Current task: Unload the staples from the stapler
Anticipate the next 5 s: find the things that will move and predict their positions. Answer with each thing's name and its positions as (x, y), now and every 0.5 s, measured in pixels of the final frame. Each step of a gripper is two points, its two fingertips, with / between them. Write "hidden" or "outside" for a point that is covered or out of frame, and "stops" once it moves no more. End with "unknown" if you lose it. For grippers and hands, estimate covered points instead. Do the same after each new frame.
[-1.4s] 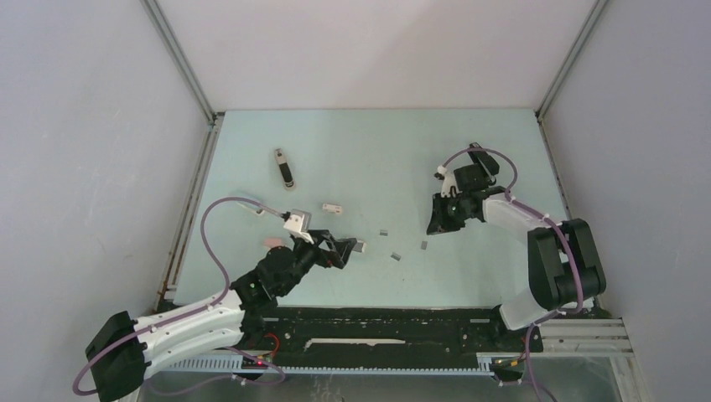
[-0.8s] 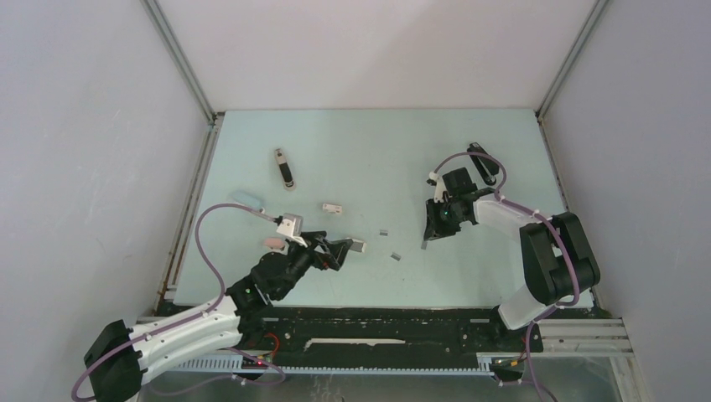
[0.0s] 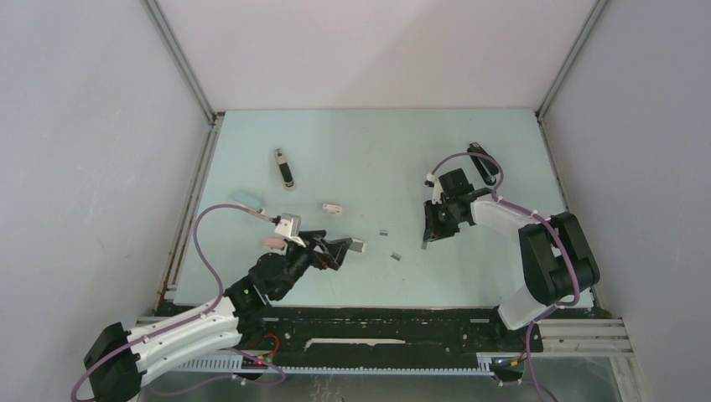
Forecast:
small grey staple strip: (423, 244) (423, 244) (423, 244) (422, 245) (419, 245) (413, 239) (409, 234) (404, 229) (401, 228) stops
robot's left gripper: (326, 231)/(350, 238) (326, 231)/(349, 238) (325, 230)/(348, 237) (324, 230)/(347, 237) (327, 231)/(350, 238) (344, 234)/(362, 243) (354, 235)/(369, 243) (369, 240)/(382, 244) (391, 234)/(399, 232) (395, 231)/(399, 227) (398, 231)/(399, 227)
robot's right gripper: (425, 240)/(429, 239) (424, 238)/(429, 238) (425, 240)/(428, 240) (425, 242)/(427, 242) (423, 242)/(423, 242) (417, 233)/(417, 233) (414, 231)/(414, 231) (409, 225)/(409, 225) (407, 222)/(407, 222) (402, 225)/(402, 225) (400, 228)/(400, 228)

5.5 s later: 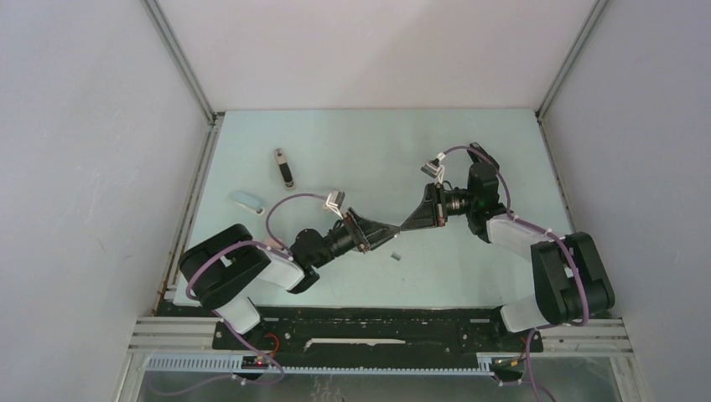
small grey staple strip: (398, 232) (395, 231) (393, 230) (385, 234) (377, 249) (357, 259) hidden hidden hidden hidden hidden
robot's left gripper: (398, 230)/(399, 227) (399, 230)/(399, 229) (398, 230)/(398, 229) (383, 236)/(384, 235) (375, 251)/(376, 251) (347, 263)/(349, 263) (331, 269)/(334, 269) (332, 264)/(337, 265) (329, 263)/(337, 264) (333, 261)/(339, 263) (335, 262)/(340, 263)
robot's right gripper: (401, 227)/(401, 227) (401, 226)/(401, 226) (403, 225)/(402, 225) (416, 221)/(414, 220) stops

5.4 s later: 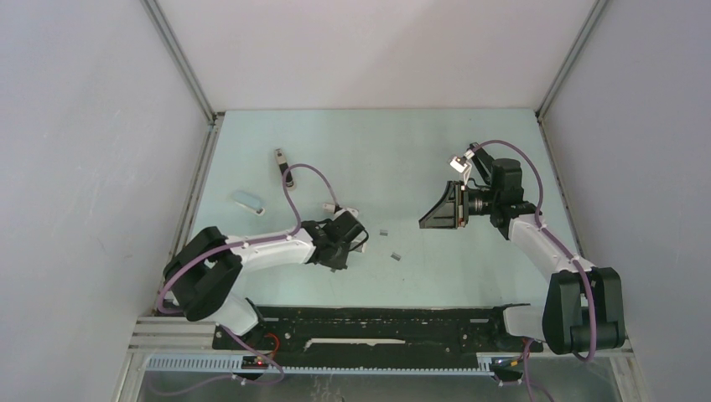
robot's left gripper: (335, 262)/(338, 263) (335, 257)/(337, 258) (338, 251)/(340, 252) (341, 247)/(343, 247) (347, 243)/(349, 243) (350, 241)/(352, 242) (358, 235)/(360, 235) (357, 235)/(359, 235) stops

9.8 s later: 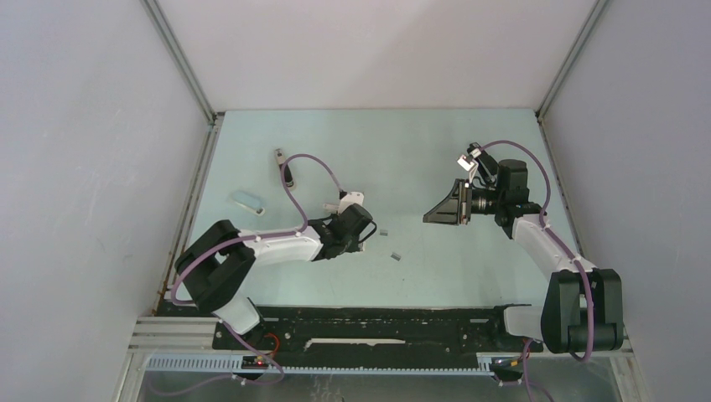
robot's left gripper: (348, 239)/(352, 240) (350, 238)/(354, 239) (350, 240)/(353, 240) (346, 240)/(349, 241) (349, 232)/(354, 233) (333, 229)/(351, 232) (315, 235)/(341, 239) (316, 243)/(340, 246) stops
robot's right gripper: (424, 217)/(425, 215) (424, 217)/(425, 215) (424, 217)/(425, 215) (424, 217)/(425, 215) (424, 217)/(425, 216) (423, 219)/(424, 216) (401, 248)/(402, 238) (398, 249)/(401, 240) (399, 252)/(402, 243) (400, 256)/(403, 249) (395, 256)/(398, 251)

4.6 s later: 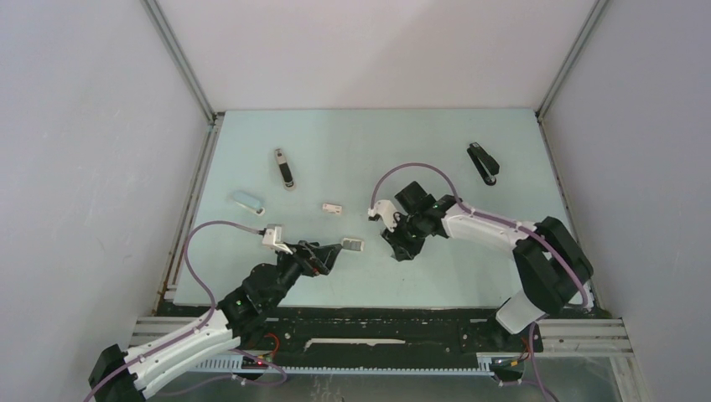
small grey staple strip: (396, 257) (396, 257) (396, 257) (396, 257) (394, 258) (383, 263) (381, 264) (382, 260) stops
robot's left gripper: (319, 243)/(339, 244) (319, 243)/(339, 244) (319, 243)/(339, 244) (319, 243)/(339, 244) (320, 243)/(340, 244) (323, 245)/(343, 246) (330, 257)/(349, 254) (334, 263)/(353, 258) (349, 263)/(365, 258) (360, 265)/(370, 259) (365, 263)/(370, 254)
robot's right gripper: (398, 259)/(400, 254) (395, 255)/(398, 250) (398, 253)/(398, 253) (397, 254)/(399, 253) (396, 256)/(396, 256) (382, 262)/(382, 262) (381, 261)/(381, 260) (382, 256)/(387, 253) stops

